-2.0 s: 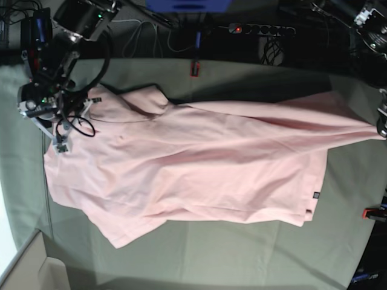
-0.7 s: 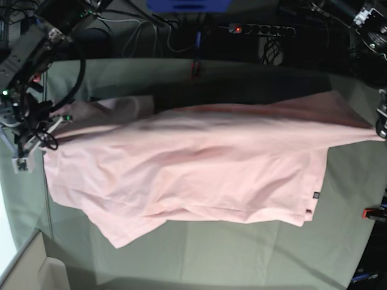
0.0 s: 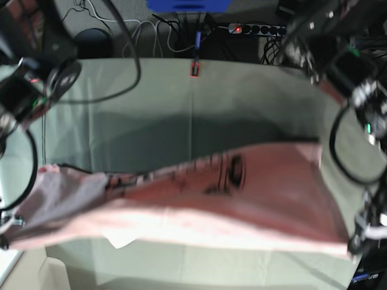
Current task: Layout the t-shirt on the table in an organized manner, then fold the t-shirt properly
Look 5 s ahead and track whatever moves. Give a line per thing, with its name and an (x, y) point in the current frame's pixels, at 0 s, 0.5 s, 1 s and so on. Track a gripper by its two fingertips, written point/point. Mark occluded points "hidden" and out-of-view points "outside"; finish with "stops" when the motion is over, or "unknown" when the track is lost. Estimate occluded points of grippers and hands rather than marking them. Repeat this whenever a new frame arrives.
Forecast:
pink t-shirt: (197, 204) (169, 266) (154, 272) (175, 217) (177, 180) (175, 166) (175, 174) (174, 180) (172, 184) stops
robot's left gripper: (354, 247)/(354, 248) outside outside (347, 255)/(347, 256) (359, 150)/(358, 150) (361, 123)/(361, 124) (359, 137)/(359, 138) (349, 164)/(348, 164) (337, 181)/(337, 182) (327, 185)/(327, 185) (344, 181)/(334, 195)
robot's right gripper: outside outside outside (1, 220)/outside (20, 115)/(18, 115) (34, 88)/(32, 88) (32, 128)/(30, 128) (44, 160)/(42, 160) (46, 168)/(44, 168) (54, 173)/(53, 173) (30, 163)/(15, 160)

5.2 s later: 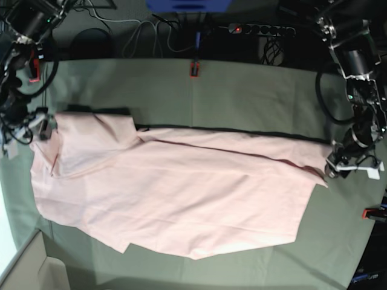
pink t-shirt: (171, 185) (171, 185) (172, 185) (172, 187) (172, 188) (172, 188) (172, 188) (172, 188) (172, 187) (174, 170) (178, 154)
robot's left gripper: (341, 163)/(330, 176) (340, 158)/(330, 171) (339, 155)/(329, 167) (346, 149)/(337, 162) (344, 145)/(335, 158) (339, 143)/(330, 157) (323, 153)/(315, 165) (317, 155)/(317, 156) (319, 154)/(318, 154) (335, 134)/(335, 135) (351, 108)/(351, 108)
robot's right gripper: (47, 138)/(32, 136) (66, 116)/(52, 113) (80, 116)/(80, 116) (52, 162)/(51, 162) (47, 196)/(47, 195) (57, 168)/(41, 166) (50, 152)/(32, 151) (51, 145)/(36, 141) (49, 136)/(49, 135) (33, 122)/(32, 122) (41, 77)/(40, 77)

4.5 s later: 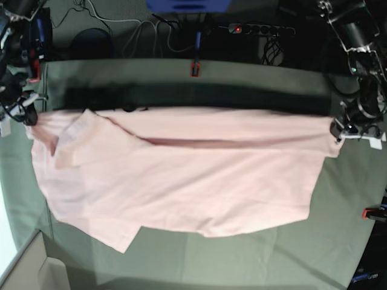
pink t-shirt: (174, 170) (178, 154) (181, 140) (181, 139) (181, 139) (181, 139) (181, 139) (181, 138) (182, 139) (182, 140) (181, 130)
robot's left gripper: (335, 134)/(335, 135) (351, 108)/(351, 108) (343, 104)/(343, 105) (356, 95)/(347, 110) (373, 153)/(365, 170) (330, 179)/(316, 192) (324, 180)/(314, 187) (318, 183)/(318, 184) (319, 183)/(318, 184) (332, 194)/(332, 194) (336, 166)/(335, 166)
robot's right gripper: (33, 122)/(32, 122) (41, 77)/(40, 77) (42, 74)/(41, 74) (40, 76)/(26, 76) (24, 103)/(10, 100) (28, 104)/(14, 102) (29, 112)/(15, 110) (55, 172)/(41, 171) (67, 170)/(57, 169) (43, 172)/(42, 172) (47, 129)/(47, 129)

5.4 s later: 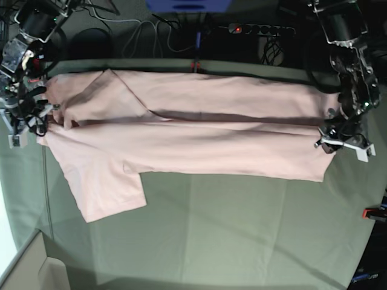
pink t-shirt: (180, 130) (180, 130) (180, 130) (180, 130) (180, 130) (181, 130) (184, 137) stops
robot's left gripper: (334, 145)/(327, 150) (350, 170)/(339, 181) (320, 178)/(306, 185) (323, 175)/(309, 182) (320, 174)/(316, 176) (319, 180)/(318, 180) (325, 201)/(324, 202) (326, 207)/(325, 207) (325, 198)/(324, 199) (329, 195)/(327, 195) (337, 206)/(336, 207)
robot's right gripper: (46, 127)/(38, 127) (41, 155)/(27, 155) (56, 161)/(41, 162) (60, 166)/(45, 167) (66, 171)/(53, 171) (88, 164)/(75, 166) (62, 177)/(62, 177) (58, 173)/(54, 173) (73, 163)/(55, 162) (77, 161)/(76, 161) (66, 195)/(65, 194)

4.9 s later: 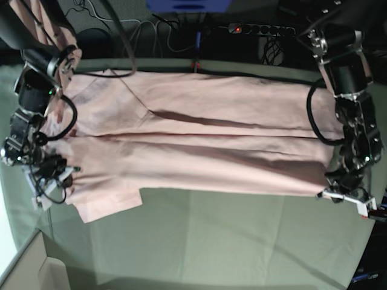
pink t-shirt: (185, 137) (188, 150) (188, 145) (187, 132) (187, 126) (188, 122) stops
robot's left gripper: (336, 198)/(335, 199) (340, 231)/(339, 231) (337, 225)/(336, 225) (349, 185)/(348, 186) (353, 141)/(352, 142) (345, 119)/(344, 119) (332, 112)/(331, 113) (333, 112)/(330, 113) (341, 109)/(331, 113) (338, 105)/(328, 110) (338, 105)/(328, 110)
robot's right gripper: (69, 182)/(68, 182) (57, 214)/(56, 213) (50, 193)/(49, 193) (48, 159)/(46, 159) (51, 119)/(50, 119) (52, 109)/(51, 109) (52, 101)/(51, 101) (56, 92)/(54, 93) (33, 122)/(18, 122) (71, 157)/(55, 158) (72, 153)/(58, 152)

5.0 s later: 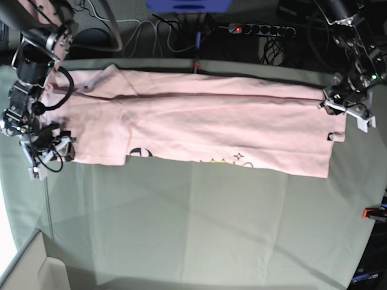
pink t-shirt: (189, 120) (190, 120) (190, 119) (190, 118) (190, 118) (189, 118) (188, 117) (180, 117) (167, 117) (155, 116) (150, 115)
robot's left gripper: (338, 105)/(328, 110) (338, 108)/(328, 113) (340, 113)/(326, 120) (359, 122)/(336, 133) (346, 123)/(325, 134) (340, 131)/(317, 139) (327, 134)/(326, 134) (320, 146)/(319, 147) (234, 154)/(232, 154) (175, 131)/(173, 131) (159, 123)/(157, 122)
robot's right gripper: (72, 153)/(58, 152) (53, 143)/(52, 143) (45, 122)/(44, 122) (42, 107)/(42, 107) (50, 101)/(50, 101) (51, 101)/(50, 101) (50, 101)/(49, 101) (50, 102)/(49, 102) (51, 104)/(50, 104) (50, 104)/(49, 104) (53, 105)/(49, 105)

